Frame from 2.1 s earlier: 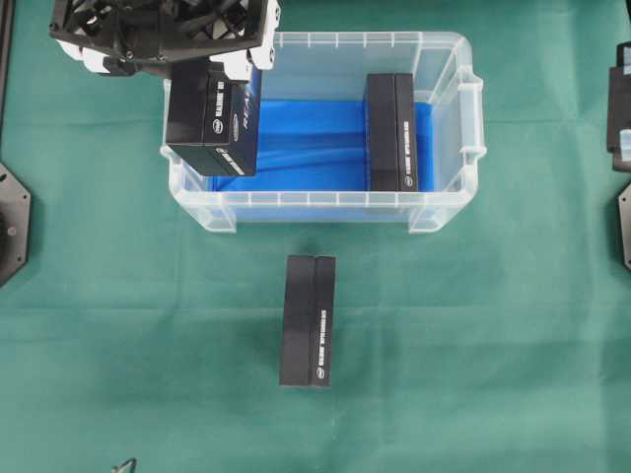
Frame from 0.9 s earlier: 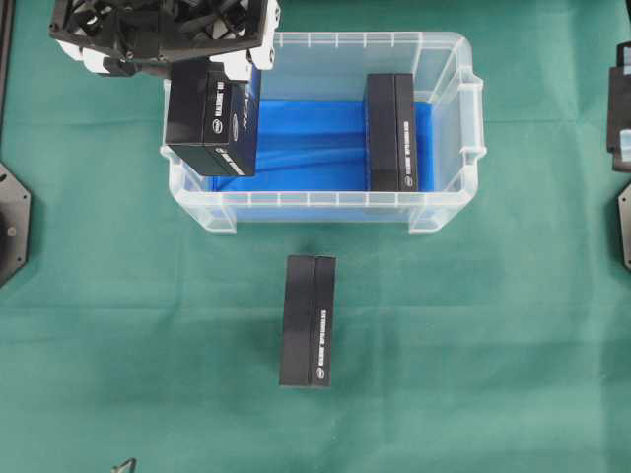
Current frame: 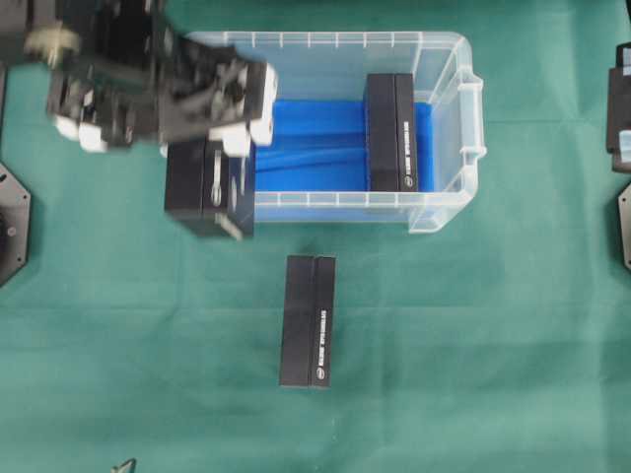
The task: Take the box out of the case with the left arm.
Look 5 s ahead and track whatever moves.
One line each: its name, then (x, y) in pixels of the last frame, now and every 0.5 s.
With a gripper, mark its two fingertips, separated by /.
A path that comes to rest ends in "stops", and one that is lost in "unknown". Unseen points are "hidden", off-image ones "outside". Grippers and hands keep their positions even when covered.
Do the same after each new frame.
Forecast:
black RealSense box: (211, 150) (191, 262) (183, 299) (193, 300) (201, 307) (209, 313) (216, 315) stops
robot's left gripper: (169, 134)/(236, 136) (145, 256)/(214, 259) (138, 295)/(206, 299) (146, 295)/(210, 299) (159, 303)/(214, 307) (182, 313)/(233, 318) (180, 313)/(236, 318) (173, 310)/(241, 316) (143, 286)/(221, 289) (110, 285)/(188, 290) (32, 271)/(106, 276)

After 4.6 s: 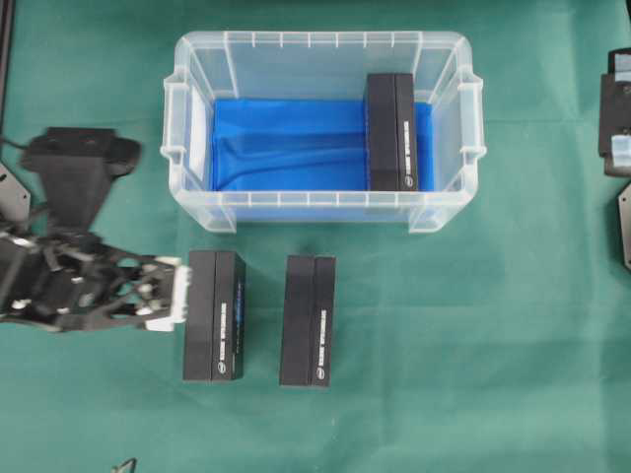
robot's left gripper: (87, 286)/(165, 290) (29, 269)/(103, 273) (35, 196)/(107, 200) (21, 129)/(92, 131) (22, 129)/(92, 130) (87, 118)/(160, 123) (196, 109)/(272, 118) (285, 110)/(361, 118) (352, 111)/(426, 120) (376, 111)/(450, 120) (376, 111)/(449, 120)

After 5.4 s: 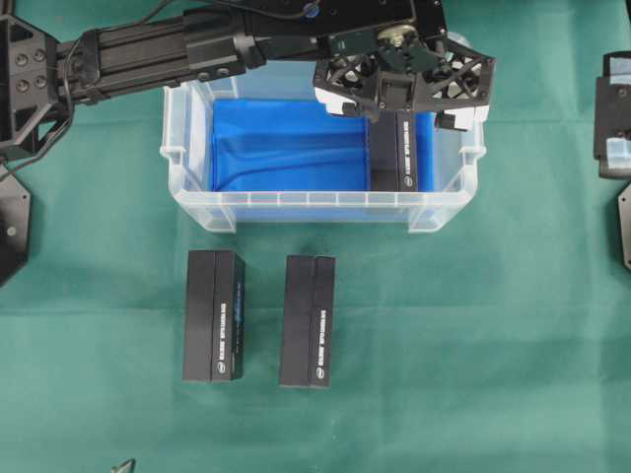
robot's left gripper: (376, 112)/(450, 121) (372, 113)/(445, 122) (364, 119)/(436, 130) (358, 132)/(425, 141) (363, 126)/(430, 133) (362, 128)/(428, 135) (358, 132)/(422, 139) (357, 135)/(421, 140) (366, 136)/(416, 141) (364, 140)/(415, 144) (365, 119)/(421, 123)

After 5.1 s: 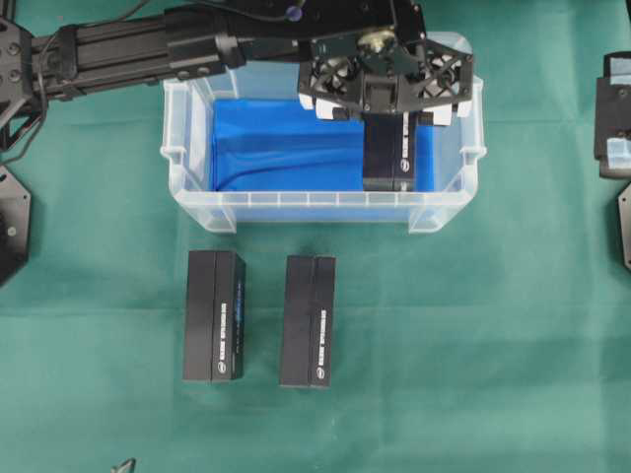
black RealSense box: (389, 124) (390, 105) (387, 99) (387, 99) (387, 99) (393, 148) (399, 250) (396, 301) (388, 319) (379, 336) (387, 325)
robot's left gripper: (367, 113)/(424, 117) (363, 83)/(427, 86) (362, 80)/(428, 83) (362, 80)/(427, 82) (361, 81)/(427, 83) (368, 130)/(435, 133) (368, 257)/(438, 259) (367, 292)/(437, 293) (376, 301)/(439, 302) (352, 335)/(408, 335) (361, 323)/(415, 323)

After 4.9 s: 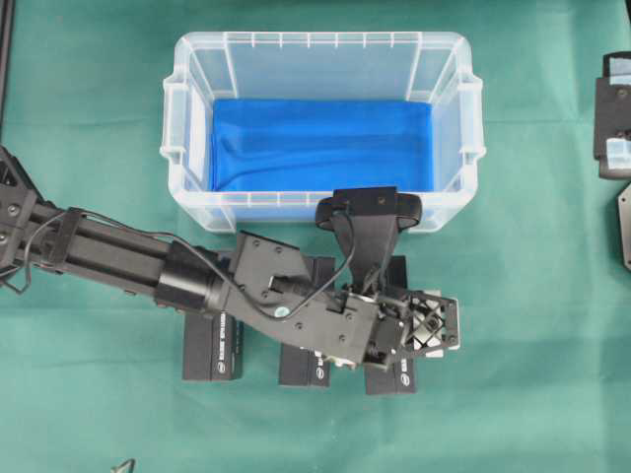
black RealSense box: (386, 325) (390, 325) (387, 331) (389, 337) stops
robot's left gripper: (362, 324)/(416, 324) (367, 324)/(420, 324) (361, 332)/(414, 332) (358, 334)/(422, 335) (355, 334)/(422, 335) (344, 311)/(417, 311) (344, 307)/(417, 309) (254, 306)/(327, 311) (90, 282)/(161, 285) (33, 272)/(100, 274) (37, 213)/(102, 214)

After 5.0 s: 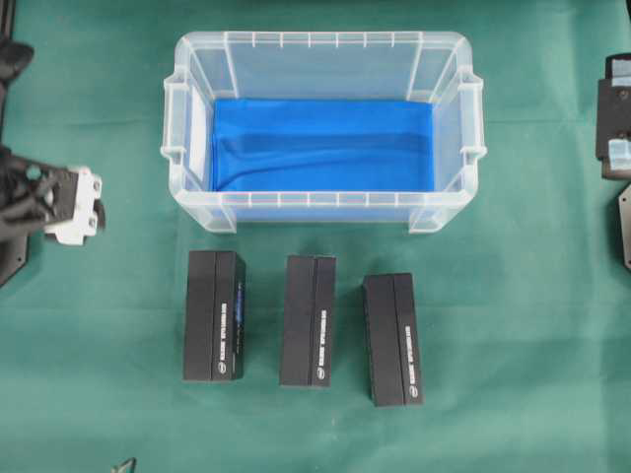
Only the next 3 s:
robot's left gripper: (37, 212)/(102, 213) (18, 136)/(83, 135) (12, 126)/(78, 125) stops

